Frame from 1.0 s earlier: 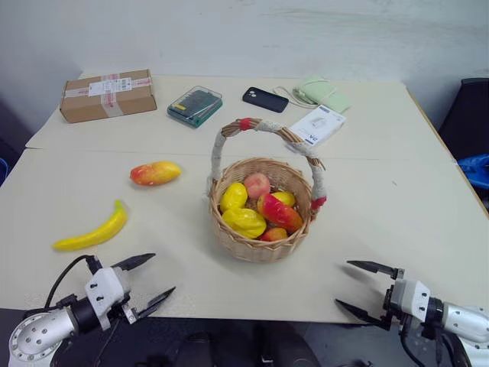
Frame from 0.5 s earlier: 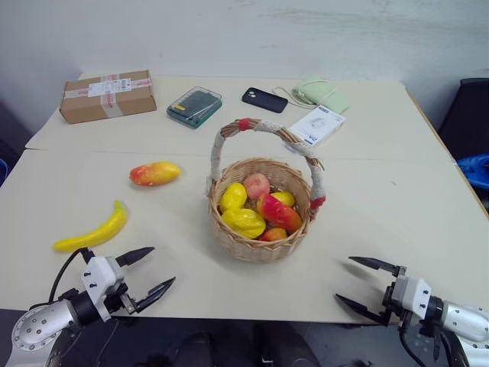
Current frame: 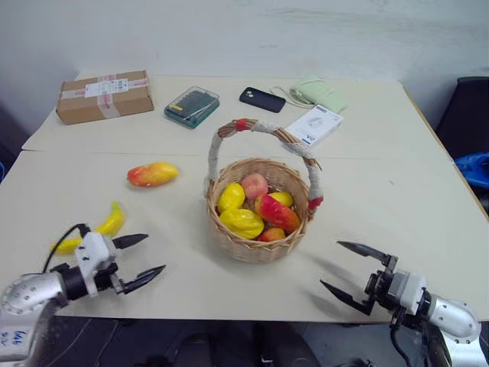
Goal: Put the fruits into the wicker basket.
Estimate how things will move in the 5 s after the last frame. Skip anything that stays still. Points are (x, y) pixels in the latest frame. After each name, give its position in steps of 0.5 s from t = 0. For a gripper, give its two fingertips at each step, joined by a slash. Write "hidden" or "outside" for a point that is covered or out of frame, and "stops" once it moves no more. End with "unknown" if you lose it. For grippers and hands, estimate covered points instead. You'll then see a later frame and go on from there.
yellow banana: (93, 235) (95, 233) (103, 226) (95, 232) (186, 215) (274, 193) (269, 221) (283, 230) (283, 229) (277, 228) (276, 228)
red and yellow mango: (152, 174) (154, 173) (163, 169) (159, 168) (164, 167) hidden (160, 168) (177, 165) (178, 164) (169, 164) (145, 162)
wicker basket with handle: (261, 199) (264, 200) (272, 200) (270, 198) (274, 197) (273, 197) (269, 197) (285, 198) (285, 199) (279, 199) (277, 198)
left gripper: (149, 236)/(166, 265) (0, 241)/(16, 267) (86, 213)/(100, 242) (91, 232)/(100, 244) (174, 220)/(181, 237) (245, 189)/(252, 207) (167, 179)/(174, 203) (107, 173)/(126, 195) (142, 158)/(157, 180) (171, 153)/(180, 172) (149, 148)/(153, 172)
right gripper: (336, 242)/(319, 280) (318, 224)/(300, 274) (309, 209)/(292, 258) (330, 219)/(313, 265) (354, 218)/(335, 263) (370, 210)/(346, 252) (346, 189)/(321, 236) (340, 166)/(311, 218) (347, 172)/(316, 222) (360, 184)/(327, 229) (378, 179)/(342, 222)

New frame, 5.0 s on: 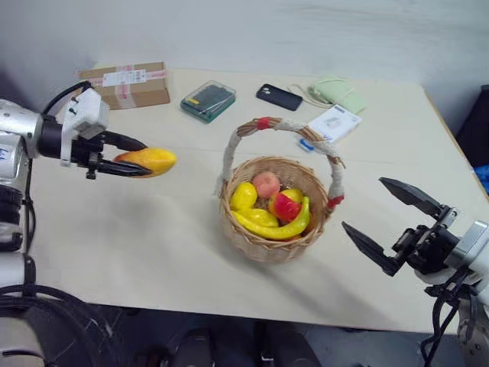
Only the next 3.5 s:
yellow banana: (276, 228) (278, 228) (272, 232) (278, 233) (319, 218) (436, 206) stops
red and yellow mango: (145, 162) (267, 204) (259, 213) (264, 213) (303, 196) (416, 168) stops
wicker basket with handle: (277, 198) (279, 197) (274, 196) (280, 197) (325, 177) (433, 180) stops
left gripper: (149, 148)/(153, 172) (271, 187)/(270, 216) (238, 158)/(233, 197) (173, 189)/(171, 220) (199, 189)/(197, 224) (222, 174)/(219, 209) (187, 219)/(186, 251) (172, 238)/(175, 271)
right gripper: (378, 179)/(342, 222) (394, 181)/(360, 221) (365, 182)/(339, 219) (322, 180)/(312, 200) (373, 167)/(367, 174) (484, 188)/(478, 187) (449, 253)/(432, 279) (407, 280)/(390, 318)

